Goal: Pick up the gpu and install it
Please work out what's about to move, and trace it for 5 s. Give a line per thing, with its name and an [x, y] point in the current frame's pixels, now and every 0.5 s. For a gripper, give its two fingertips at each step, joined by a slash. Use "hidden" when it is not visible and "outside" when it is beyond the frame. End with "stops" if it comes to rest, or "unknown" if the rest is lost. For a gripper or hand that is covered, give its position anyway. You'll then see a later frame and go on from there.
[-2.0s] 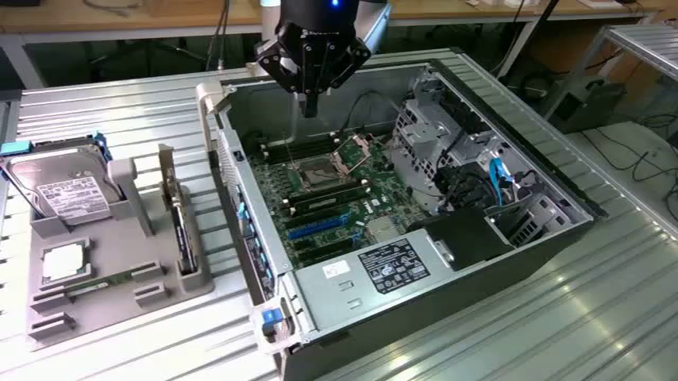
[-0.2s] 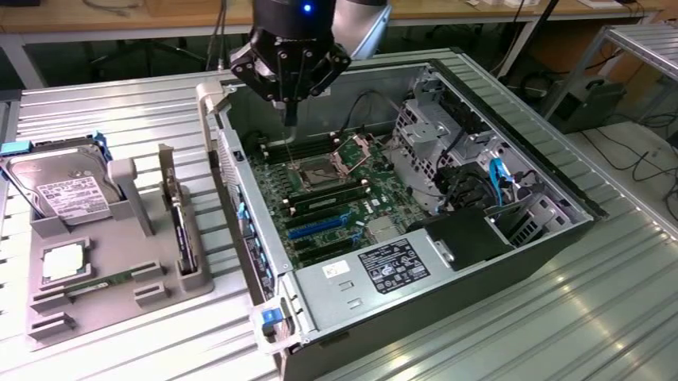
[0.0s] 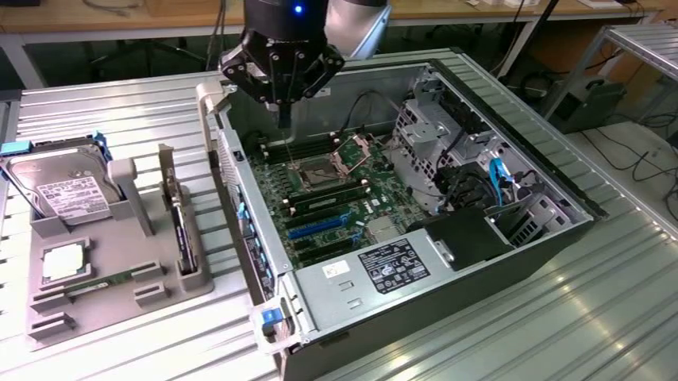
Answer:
gripper: [284, 123]/[283, 123] [265, 130]/[265, 130] [243, 141]/[243, 141] [223, 149]/[223, 149] [190, 163]/[190, 163] [175, 171]/[175, 171] [175, 171]/[174, 171] [175, 171]/[175, 171] [176, 171]/[173, 171] [187, 169]/[162, 173] [189, 172]/[158, 178]

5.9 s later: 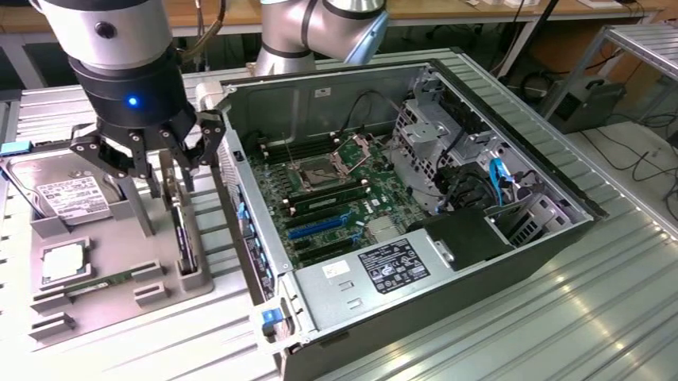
gripper: [189, 186]/[159, 191] [190, 197]/[161, 202] [190, 204]/[162, 210] [191, 210]/[163, 215] [191, 214]/[163, 220] [191, 218]/[164, 223] [191, 218]/[165, 223] [191, 220]/[165, 225] [191, 222]/[165, 227] stops

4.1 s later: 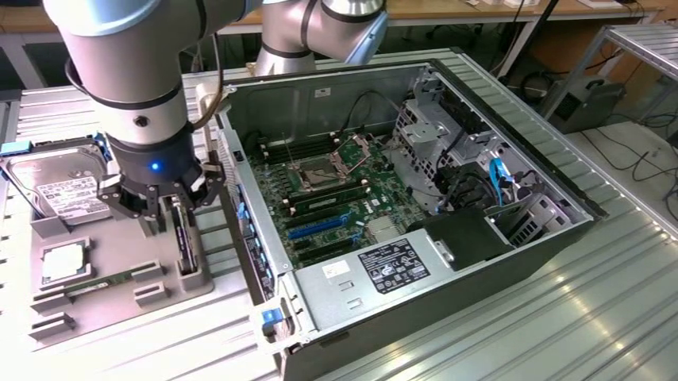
graphics card: [180, 225] [180, 225] [180, 225] [179, 225] [178, 225] [178, 225] [178, 225] [178, 223] [176, 218] [174, 213] [171, 204]
gripper: [191, 223]/[165, 228] [191, 225]/[165, 230] [191, 225]/[165, 230] [185, 227]/[171, 229] [185, 227]/[171, 229] [184, 227]/[171, 230] [184, 227]/[171, 230] [184, 225]/[171, 229] [182, 221]/[169, 224] [180, 214]/[167, 218] [177, 205]/[163, 208]

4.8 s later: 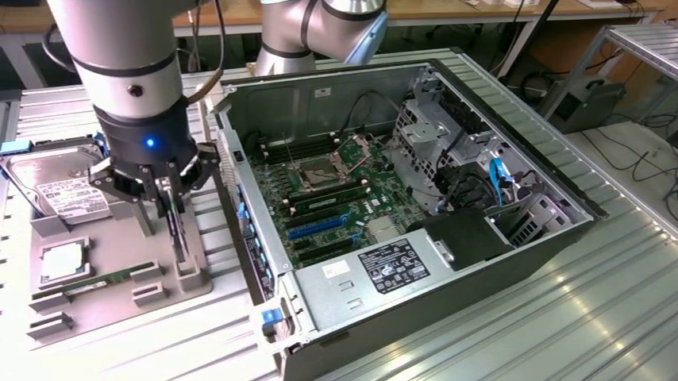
graphics card: [173, 210] [169, 195] [167, 183] [168, 170] [178, 150] [190, 136] [207, 124] [231, 115] [257, 112] [283, 111] [305, 113]
gripper: [178, 209]/[165, 212] [175, 197]/[161, 200] [173, 183]/[159, 186] [174, 169]/[159, 173] [184, 148]/[168, 151] [195, 130]/[178, 133] [210, 111]/[193, 114] [233, 103]/[216, 105] [257, 100]/[242, 102] [282, 98]/[267, 100] [305, 100]/[291, 102]

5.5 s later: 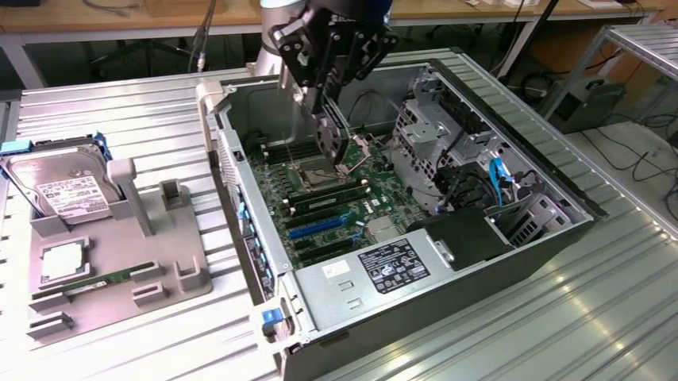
graphics card: [323, 116] [340, 119] [353, 121] [357, 122] [359, 123] [359, 123] [359, 123] [359, 123] [356, 125] [354, 126] [350, 127]
gripper: [327, 106]/[314, 108] [346, 111]/[334, 113] [362, 116]/[350, 118] [368, 120]/[357, 122] [369, 120]/[358, 122] [369, 120]/[358, 123] [369, 120]/[358, 122] [369, 121]/[358, 123] [367, 122]/[357, 125] stops

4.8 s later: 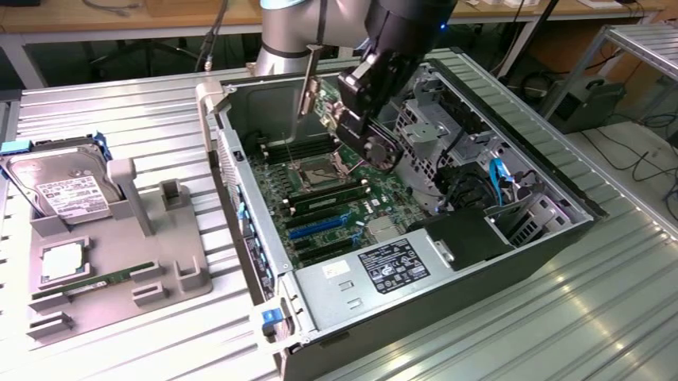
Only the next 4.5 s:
graphics card: [352, 126] [348, 128] [345, 130] [344, 131] [343, 133] stops

